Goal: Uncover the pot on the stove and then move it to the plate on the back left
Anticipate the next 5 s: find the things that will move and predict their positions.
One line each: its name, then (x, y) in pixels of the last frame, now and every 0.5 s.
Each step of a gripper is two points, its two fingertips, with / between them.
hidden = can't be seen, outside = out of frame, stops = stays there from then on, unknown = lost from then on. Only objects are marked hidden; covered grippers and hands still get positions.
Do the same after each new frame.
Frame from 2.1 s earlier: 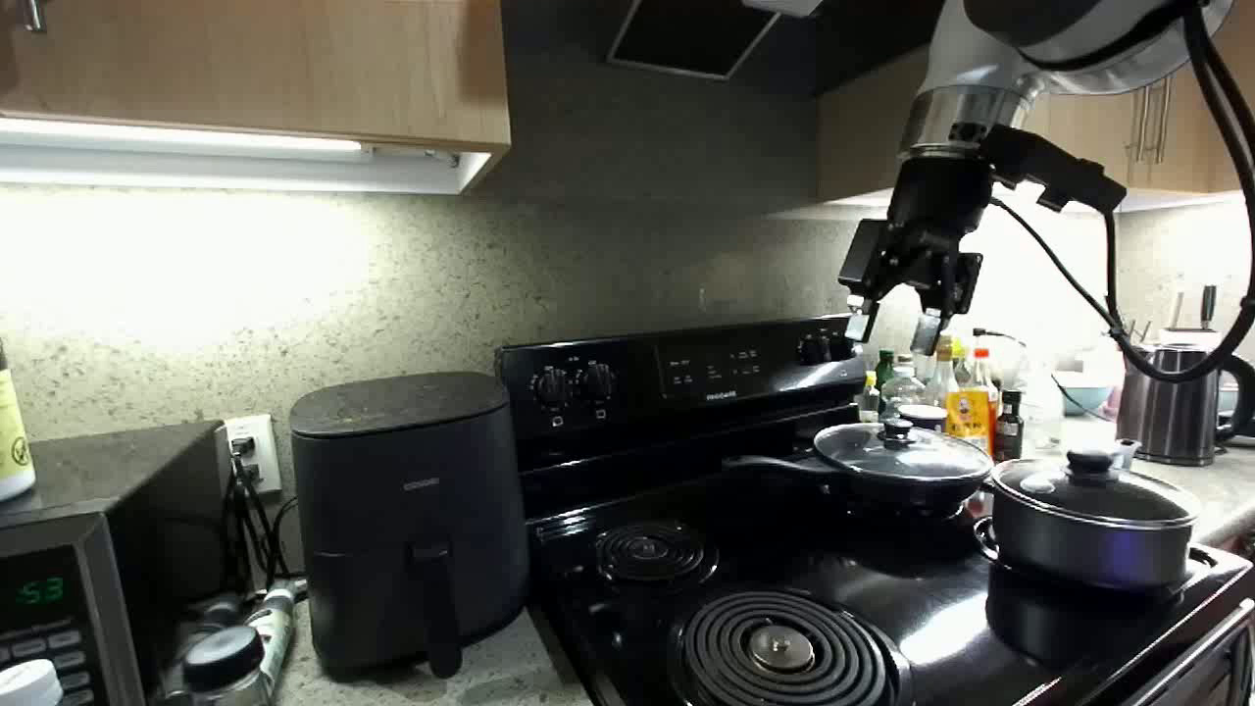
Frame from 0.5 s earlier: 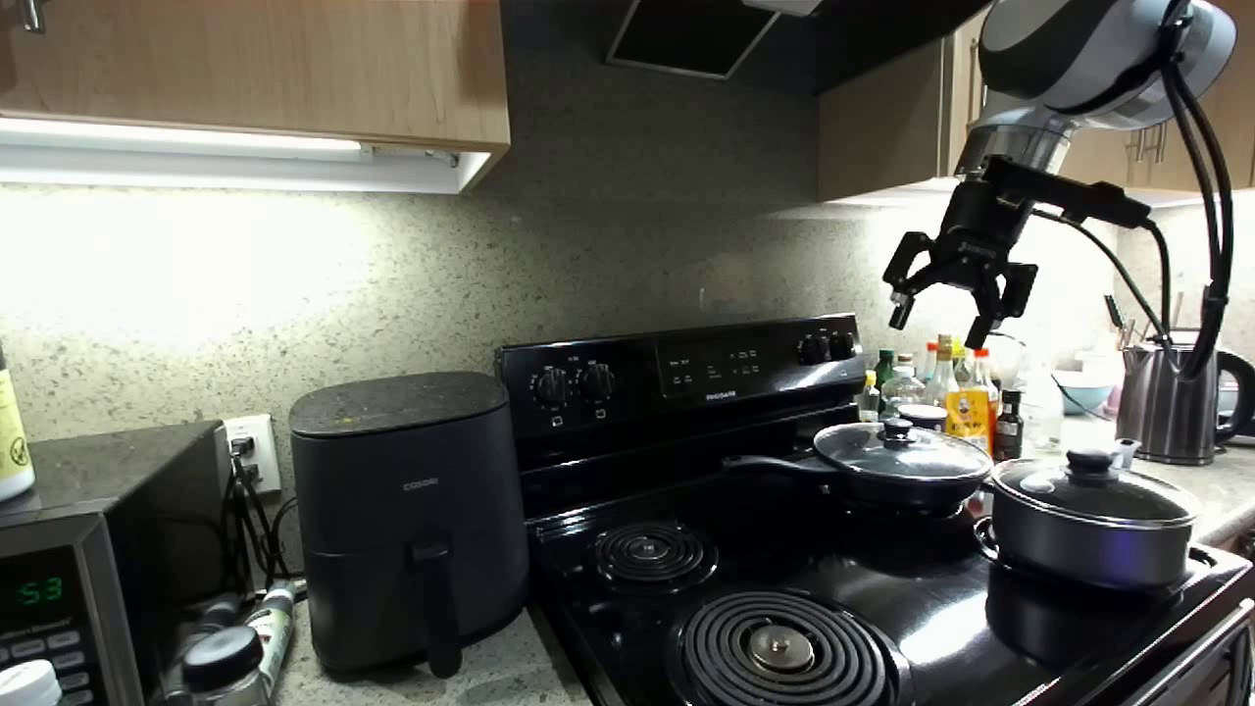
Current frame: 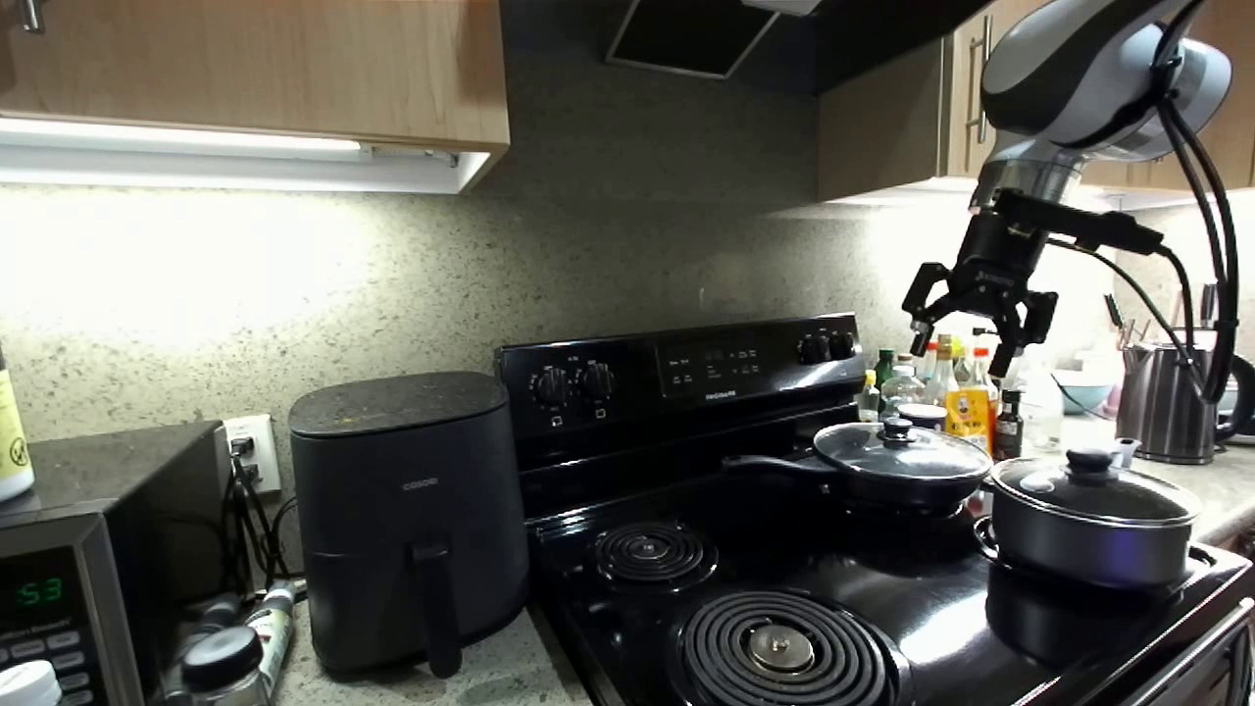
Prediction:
gripper: (994, 377)/(920, 359) (1096, 416)/(1009, 397) (1120, 419)/(1028, 399) (1144, 428)/(1049, 417) (1137, 441)/(1045, 438) (1141, 456)/(1051, 455) (1129, 463)/(1065, 462) (1108, 456)/(1062, 456) (1131, 443)/(1043, 444) (1120, 454)/(1029, 450) (1132, 466)/(1041, 462)

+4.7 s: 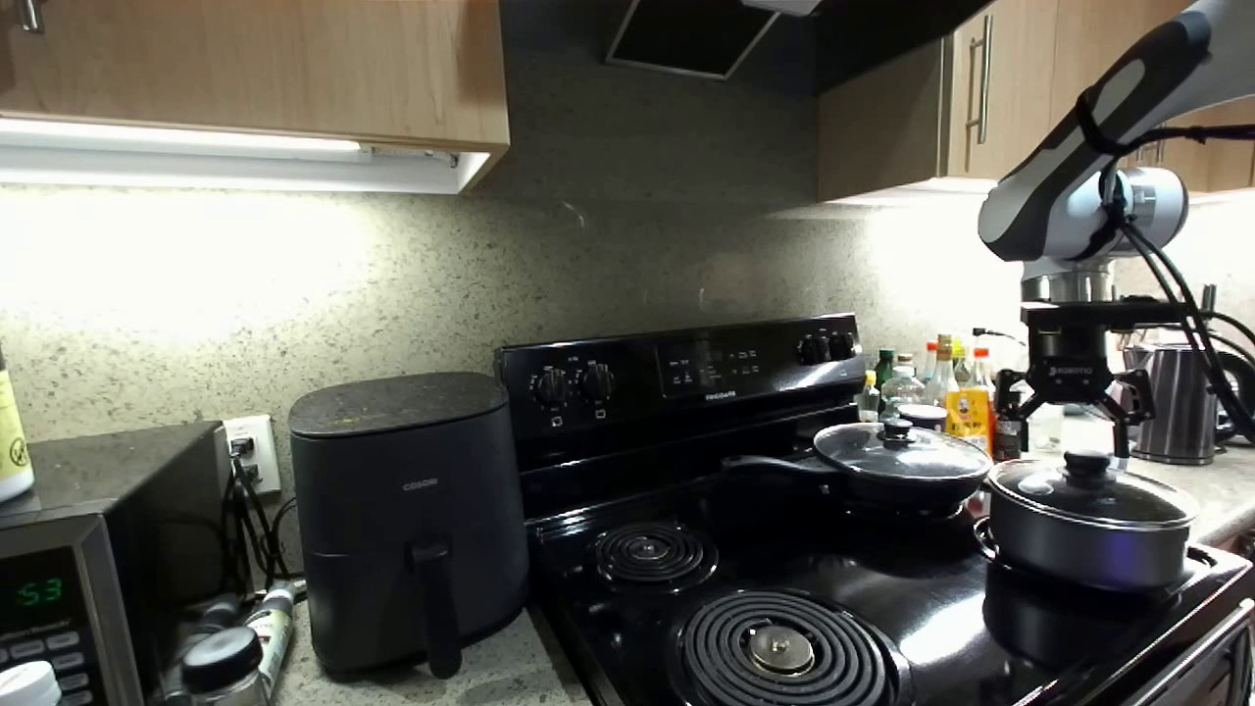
glass lid with black knob: (1088, 488) (1088, 488) (1088, 488) (1085, 483) (1049, 432) (1002, 406) (976, 400) (960, 430) (930, 476) (917, 513) (910, 546)
gripper: (1119, 458)/(1029, 454) (1135, 469)/(1045, 465) (1110, 471)/(1061, 469) (1107, 467)/(1062, 465) (1072, 414)/(1030, 412) (1018, 375)/(980, 377) (996, 379)/(960, 383) (981, 401)/(945, 405) (939, 455)/(906, 464) (935, 466)/(902, 475) (927, 538)/(895, 547)

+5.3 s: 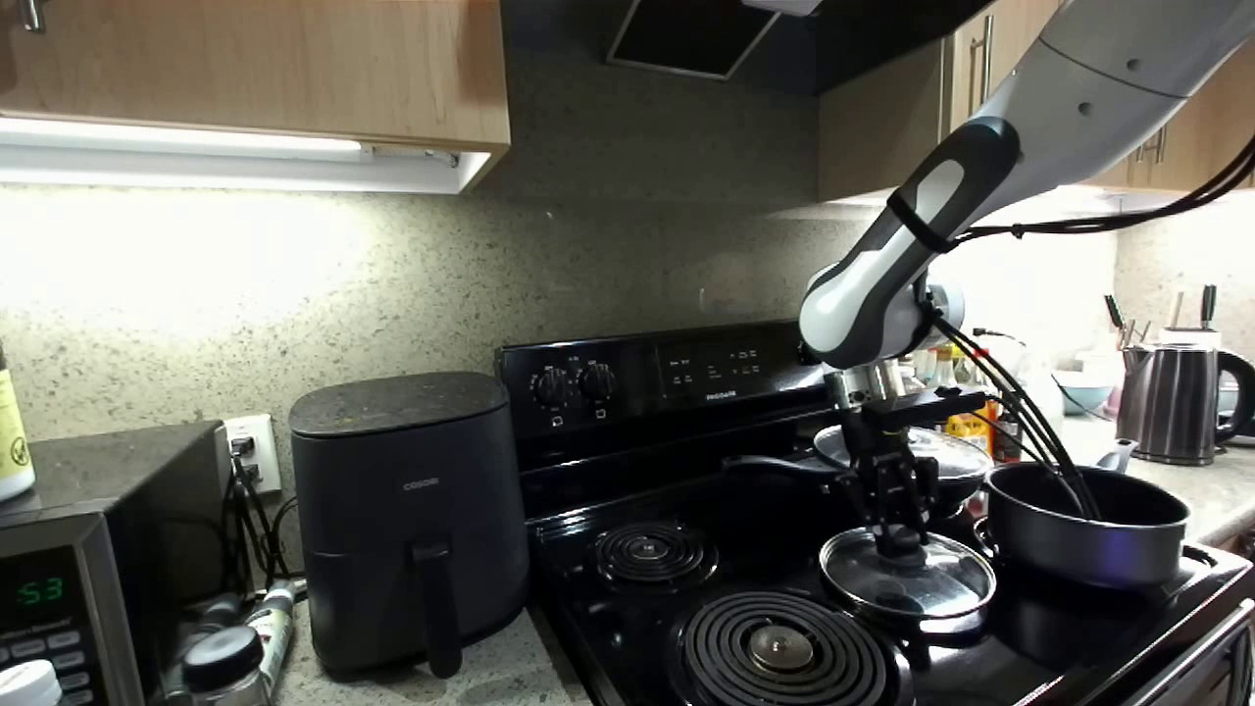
dark gray saucepan: (1084, 522) (1084, 522) (1084, 522) (1084, 522) (1084, 522) (1084, 522) (1084, 522) (1084, 522) (1084, 522) (1073, 520) (1052, 514)
gripper: (919, 544)/(889, 553) (922, 532)/(876, 545) (953, 502)/(895, 523) (1056, 457)/(993, 483) (1072, 456)/(1007, 480) (1114, 470)/(1032, 481) (1190, 474)/(1092, 472) (1188, 473)/(1089, 471) (1208, 490)/(1106, 488) (1193, 515)/(1119, 508) (1150, 514)/(1127, 511)

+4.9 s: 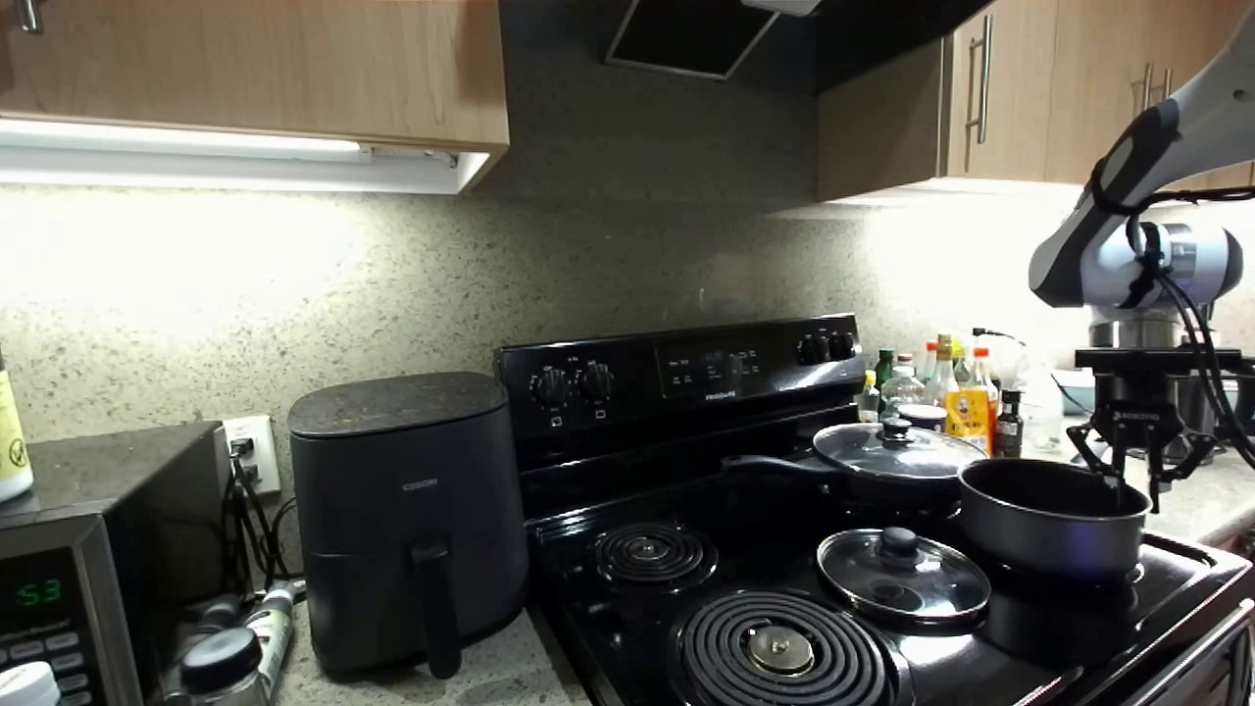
dark gray saucepan: (1053, 516) (1043, 504) (1046, 468) (1053, 426) (974, 396) (904, 404) (906, 414) (858, 395) (828, 394) (799, 415) (731, 459)
gripper: (1153, 515)/(1125, 511) (1141, 507)/(1130, 506) (1139, 461)/(1130, 460) (1150, 417)/(1141, 415) (1069, 365)/(1062, 365) (980, 369)/(973, 370) (986, 376)/(980, 376) (926, 358)/(921, 359) (874, 350)/(871, 351) (862, 360)/(859, 362) (766, 416)/(763, 417)

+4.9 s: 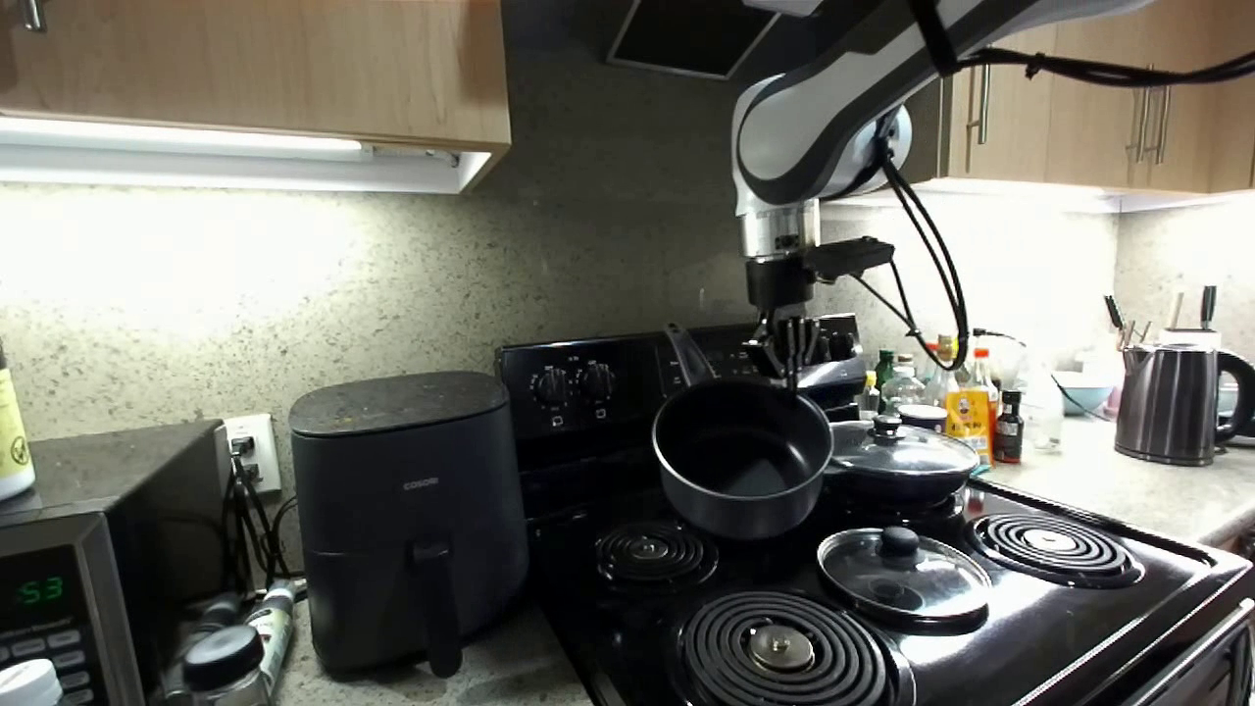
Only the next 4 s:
dark gray saucepan: (741, 453) (705, 475) (669, 513) (642, 530) (674, 531) (670, 531) (649, 530) stops
gripper: (792, 401)/(789, 402) (755, 424)/(751, 426) (731, 467)/(726, 468) (698, 481)/(693, 483) (745, 488)/(739, 489) (745, 502)/(740, 503) (714, 501)/(709, 502) (730, 518)/(704, 523) (737, 495)/(686, 507)

